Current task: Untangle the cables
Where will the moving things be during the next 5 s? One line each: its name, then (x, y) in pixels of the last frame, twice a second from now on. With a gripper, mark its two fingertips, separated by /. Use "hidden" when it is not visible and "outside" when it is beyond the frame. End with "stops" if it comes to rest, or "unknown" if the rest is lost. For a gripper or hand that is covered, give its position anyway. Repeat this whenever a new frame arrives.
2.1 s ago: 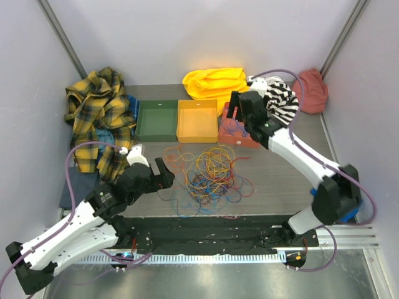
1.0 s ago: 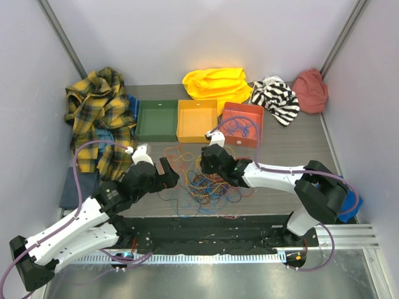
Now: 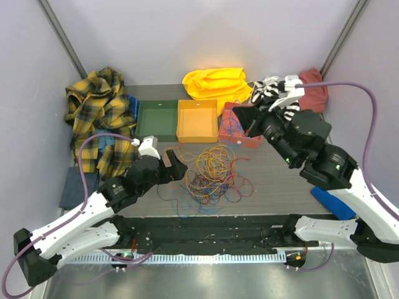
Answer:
blue cable: (215, 171) (218, 162) (217, 153) (209, 137) (195, 115) (178, 134) (187, 145) (189, 148) (192, 149) (199, 144) (202, 145)
robot's left gripper: (166, 170)/(186, 166) (186, 155)/(203, 155) (216, 156)/(231, 164) (232, 154)/(232, 155) (196, 103)/(196, 103) (195, 106)/(195, 106) (197, 113)/(197, 113) (198, 113)/(199, 114) (198, 107)/(198, 107) (201, 98)/(202, 98) (207, 102)/(207, 102)
robot's right gripper: (236, 107)/(236, 107) (239, 94)/(239, 94) (222, 101)/(222, 101) (226, 106)/(226, 106) (252, 123)/(252, 123) (219, 149)/(219, 149) (210, 149)/(211, 148) (204, 156)/(216, 150) (222, 147)/(234, 142) (202, 155)/(214, 148) (191, 149)/(203, 142)

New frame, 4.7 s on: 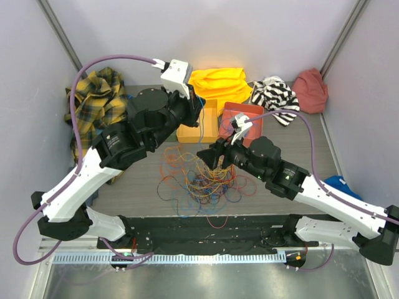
blue cable: (200, 143) (204, 146) (221, 119) (235, 101) (238, 112) (238, 126) (238, 126) (238, 126) (238, 126) hidden hidden
yellow cable: (215, 163) (215, 163) (215, 163) (215, 163) (215, 163) (215, 163) (215, 163) (215, 163) (214, 163) (210, 160) (203, 151)
red cable: (234, 184) (234, 184) (234, 184) (234, 184) (234, 184) (234, 184) (234, 184) (234, 184) (234, 184) (230, 182) (226, 179)
robot's left gripper: (204, 99)/(204, 100) (209, 108)/(210, 108) (176, 117)/(203, 124) (140, 142)/(165, 143) (140, 168)/(162, 166) (143, 169)/(165, 167) (149, 170)/(171, 168) (156, 172)/(178, 171) (156, 173)/(178, 172) (155, 174)/(178, 172) (155, 170)/(176, 167)
robot's right gripper: (198, 152)/(210, 145) (191, 144)/(195, 142) (210, 123)/(210, 123) (235, 86)/(235, 86) (245, 83)/(245, 83) (234, 103)/(250, 105) (219, 132)/(235, 131) (216, 167)/(226, 166) (213, 171)/(219, 170) (214, 161)/(214, 161) (207, 106)/(207, 106)

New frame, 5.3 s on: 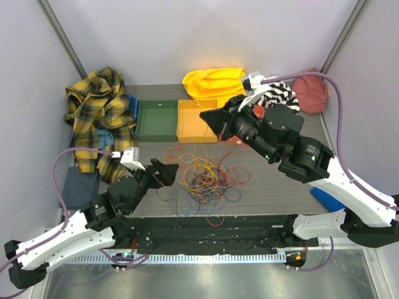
yellow cable: (201, 146) (199, 145) (188, 139) (190, 126) (202, 107) (210, 99) (209, 92) (202, 118) (201, 126) stops
red cable: (226, 179) (226, 179) (223, 181) (220, 182) stops
robot's left gripper: (159, 165)/(178, 164) (183, 156)/(200, 162) (184, 143)/(185, 143) (158, 85)/(159, 85) (185, 63)/(185, 63) (182, 62)/(182, 62) (192, 63)/(192, 63) (190, 87)/(192, 87) (176, 101)/(194, 100) (172, 133)/(190, 132) (198, 135)/(213, 134)
robot's right gripper: (202, 113)/(202, 113) (197, 119)/(197, 119) (199, 134)/(214, 128) (204, 159)/(218, 155) (211, 164)/(225, 160) (229, 164)/(243, 161) (234, 163)/(249, 159) (236, 166)/(252, 162) (236, 166)/(252, 162) (230, 168)/(245, 165) (232, 164)/(247, 162)

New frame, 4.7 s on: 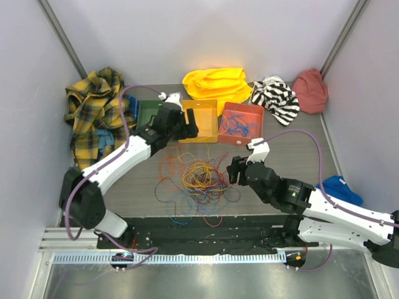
yellow cable: (203, 126) (203, 126) (203, 126) (202, 128) (199, 130) (196, 123) (194, 124) (192, 126) (194, 126) stops
robot's left gripper: (182, 131)/(198, 130) (200, 136)/(215, 135) (207, 132)/(219, 132) (209, 138)/(215, 138) (208, 127)/(208, 127) (200, 93)/(200, 93) (199, 102)/(199, 102) (198, 115)/(199, 114) (194, 112)/(206, 109) (183, 119)/(204, 116) (191, 155)/(211, 156)
robot's right gripper: (228, 167)/(244, 164) (235, 163)/(251, 161) (239, 162)/(255, 161) (240, 162)/(255, 161) (240, 162)/(255, 161) (240, 162)/(256, 161) (241, 162)/(256, 161) (242, 163)/(258, 161) (241, 164)/(257, 162) (239, 165)/(254, 164) (235, 166)/(250, 164)

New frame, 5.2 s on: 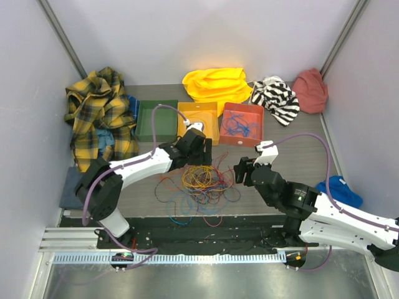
yellow cable: (198, 173) (198, 173) (197, 169) (193, 165) (192, 163) (195, 164) (208, 140) (209, 116) (224, 104) (239, 100) (246, 100)
yellow cable: (199, 177) (199, 177) (199, 177) (199, 177) (199, 177) (199, 177) (198, 173) (199, 169) (201, 168) stops
robot's left gripper: (194, 159)/(210, 160) (202, 165)/(202, 165) (187, 139)/(187, 139) (176, 109)/(176, 109) (180, 109)/(180, 109) (178, 114)/(178, 114) (160, 143)/(176, 144) (154, 162)/(169, 162) (175, 175)/(191, 175) (196, 162)/(211, 165) (203, 164)/(209, 165)
robot's right gripper: (235, 166)/(250, 165) (236, 166)/(250, 164) (233, 167)/(247, 165) (217, 168)/(230, 165) (190, 173)/(203, 166) (199, 160)/(199, 160) (207, 91)/(207, 91) (203, 53)/(203, 53) (205, 49)/(205, 49) (216, 50)/(216, 50) (216, 54)/(216, 54)

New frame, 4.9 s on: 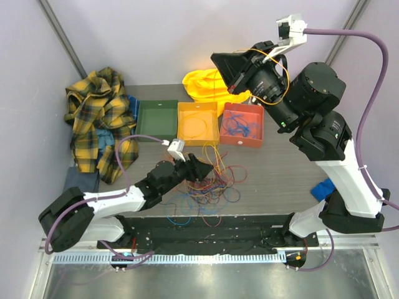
yellow cable: (244, 100) (254, 101) (252, 102) (249, 103) (259, 105) (269, 107) (279, 110) (287, 110) (261, 112) (227, 90) (218, 85)
yellow cable: (204, 167) (204, 167) (204, 167) (203, 167) (203, 168) (200, 168) (195, 169) (188, 175) (188, 180) stops
robot's left gripper: (204, 164)/(212, 165) (180, 175)/(182, 175) (184, 170)/(198, 169) (192, 162)/(208, 163) (187, 154)/(205, 153) (180, 160)/(196, 161) (179, 170)/(179, 170) (162, 184)/(163, 184) (165, 186)/(165, 186) stops
robot's right gripper: (215, 55)/(215, 55) (230, 50)/(230, 50) (223, 55)/(223, 55) (218, 60)/(218, 60) (232, 60)/(232, 60) (241, 64)/(241, 64) (250, 70)/(250, 70) (257, 66)/(257, 66) (239, 66)/(239, 66) (213, 63)/(213, 63) (205, 68)/(205, 68)

